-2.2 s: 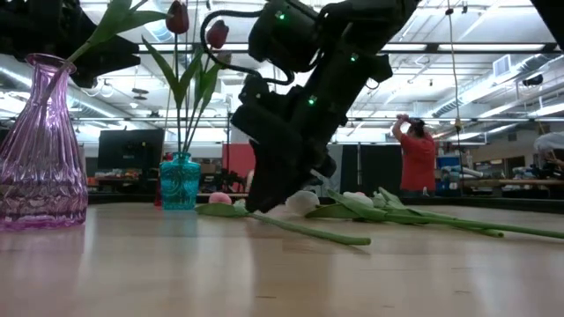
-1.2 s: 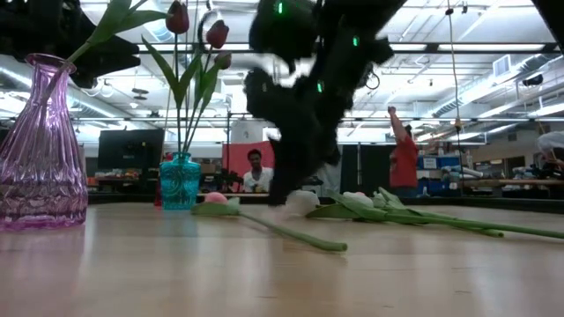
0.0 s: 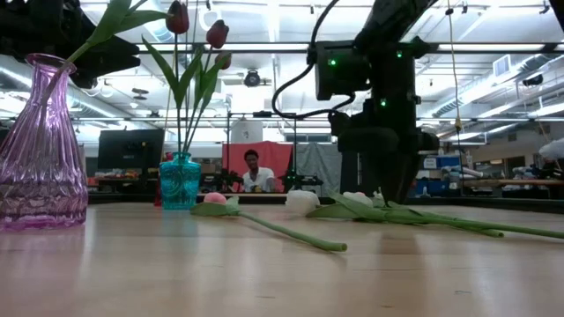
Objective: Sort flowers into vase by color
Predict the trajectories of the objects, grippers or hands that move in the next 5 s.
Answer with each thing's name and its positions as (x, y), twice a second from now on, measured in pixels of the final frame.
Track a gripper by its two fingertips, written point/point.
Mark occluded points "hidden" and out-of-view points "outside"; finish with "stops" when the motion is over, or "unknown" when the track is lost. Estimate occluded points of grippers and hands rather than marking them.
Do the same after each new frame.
pink tulip: (392, 210) (392, 210) (401, 173) hidden (69, 25) (50, 36) (55, 40) (70, 40) (73, 40) stops
robot's right gripper: (392, 207)/(400, 204) (394, 220)/(402, 218) (371, 171)/(372, 171) (252, 34)/(252, 35) outside outside outside outside outside/(104, 23) (216, 140)/(235, 146) (237, 208)/(254, 208)

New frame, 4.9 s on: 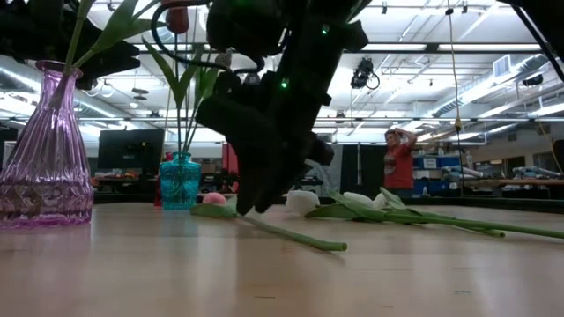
pink tulip: (254, 220) (243, 220) (243, 221) (232, 137) hidden hidden (144, 19) (100, 22) (46, 25) (53, 37) (67, 42)
pink tulip: (76, 37) (76, 37) (76, 37) (76, 37) (76, 37) (76, 37) (76, 37) (76, 37) (76, 37) (82, 33) (97, 33)
robot's right gripper: (243, 210)/(260, 209) (227, 192)/(243, 195) (233, 222)/(246, 223) (268, 183)/(268, 183) (284, 35)/(284, 36) (281, 21)/(281, 22) outside outside outside outside outside

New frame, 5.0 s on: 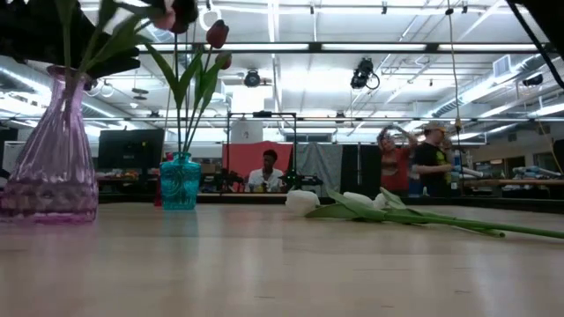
white tulip: (398, 206) (398, 206) (398, 206) (398, 206) (398, 206) (392, 206) (326, 158) (265, 99) (234, 64) (209, 69) (199, 60)
robot's right gripper: outside outside (264, 80)/(269, 90) (421, 201)/(423, 198) (402, 200)/(411, 199) (401, 218)/(410, 217) (315, 167)/(315, 168) (276, 85)/(277, 86) (229, 71)/(229, 71) (204, 62)/(204, 62) (192, 52)/(192, 52)

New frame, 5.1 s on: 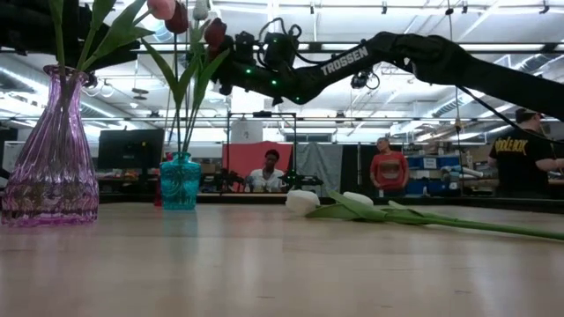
white tulip: (197, 58) (199, 74) (201, 91) (203, 104) stops
robot's left gripper: (137, 56)/(139, 46) (137, 58)/(139, 47) (137, 60)/(139, 51) (136, 64)/(139, 55) (138, 77)/(146, 69) (152, 60)/(159, 53) (153, 82)/(160, 77) (159, 84)/(165, 78) stops
robot's right gripper: (189, 52)/(189, 53) (190, 67)/(190, 67) (186, 94)/(187, 98) (211, 106)/(213, 111) (249, 118)/(252, 123) (260, 80)/(263, 84) (258, 92)/(261, 97) (218, 123)/(225, 127) (178, 147)/(196, 152) (170, 157)/(190, 162) (170, 152)/(191, 155)

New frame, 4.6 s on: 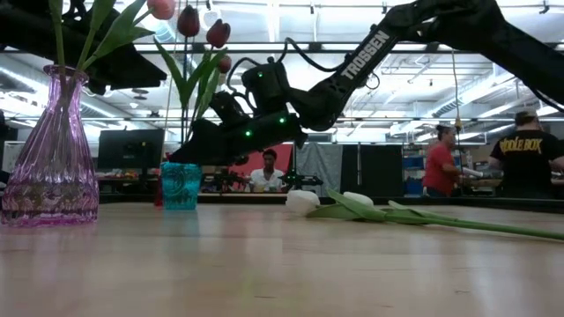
pink tulip: (115, 40) (115, 40) (106, 30) (107, 37) (111, 39) (114, 39) stops
teal glass vase: (181, 182) (181, 182) (182, 182) (185, 186) (187, 188) (189, 190) (189, 190) (189, 190) (195, 190) (218, 190) (224, 190)
dark red tulip: (183, 80) (180, 79) (168, 95) (137, 179) (129, 200) (126, 200) (125, 201) (125, 201) (125, 201) (108, 201) (106, 201)
dark red tulip: (202, 83) (200, 81) (186, 101) (179, 77) (165, 119) (149, 180) (143, 204) (143, 204) (142, 204) (123, 206) (123, 206)
dark red tulip: (204, 99) (202, 96) (201, 100) (187, 83) (180, 124) (176, 181) (175, 203) (175, 203) (175, 203) (168, 205) (167, 205)
robot's left gripper: (159, 84)/(165, 78) (160, 84)/(166, 78) (160, 84)/(166, 77) (160, 83)/(166, 77) (161, 82)/(166, 75) (162, 84)/(167, 77) (162, 138)/(171, 136) (167, 173)/(177, 175) (188, 190)/(199, 190) (211, 189)/(219, 189) (206, 171)/(212, 172)
robot's right gripper: (170, 158)/(190, 160) (172, 156)/(193, 159) (171, 163)/(192, 164) (177, 161)/(195, 160) (195, 184)/(206, 170) (199, 180)/(208, 161) (208, 154)/(218, 145) (226, 158)/(236, 152) (219, 154)/(228, 151) (228, 160)/(240, 157) (221, 157)/(230, 150)

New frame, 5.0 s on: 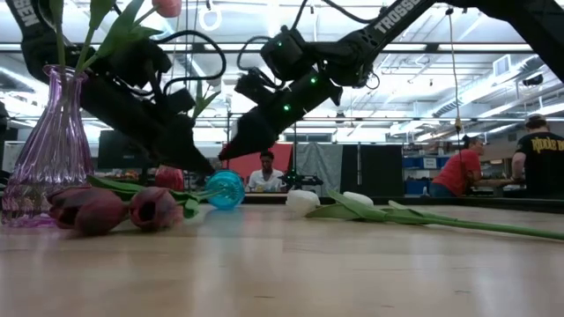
teal glass vase: (224, 190) (213, 190) (204, 190) (204, 190) (206, 190) (209, 190) (236, 190) (224, 189) (228, 190) (232, 190) (251, 190)
dark red tulip: (106, 201) (102, 200) (99, 200) (99, 200) (99, 200) (100, 200) (106, 201) (106, 201) (107, 201) (107, 201) (184, 203)
dark red tulip: (123, 206) (120, 206) (118, 206) (118, 206) (118, 206) (118, 206) (124, 206) (126, 206) (128, 206) (130, 206) (218, 209)
dark red tulip: (167, 205) (165, 205) (163, 204) (163, 204) (163, 204) (164, 204) (177, 205) (173, 205) (174, 205) (175, 205) (255, 208)
robot's left gripper: (206, 171)/(212, 172) (190, 152)/(198, 153) (175, 135)/(182, 133) (162, 160)/(172, 158) (172, 175)/(184, 176) (180, 191)/(193, 193) (203, 194)/(213, 197) (186, 189)/(196, 191) (183, 190)/(194, 192) (185, 192)/(195, 193) (187, 194)/(196, 195)
robot's right gripper: (221, 157)/(230, 150) (239, 151)/(234, 141) (221, 154)/(213, 145) (215, 165)/(209, 156) (224, 158)/(218, 154) (234, 163)/(227, 160) (247, 162)/(240, 160) (219, 161)/(234, 160) (198, 169)/(220, 169) (212, 184)/(236, 185) (225, 193)/(247, 194)

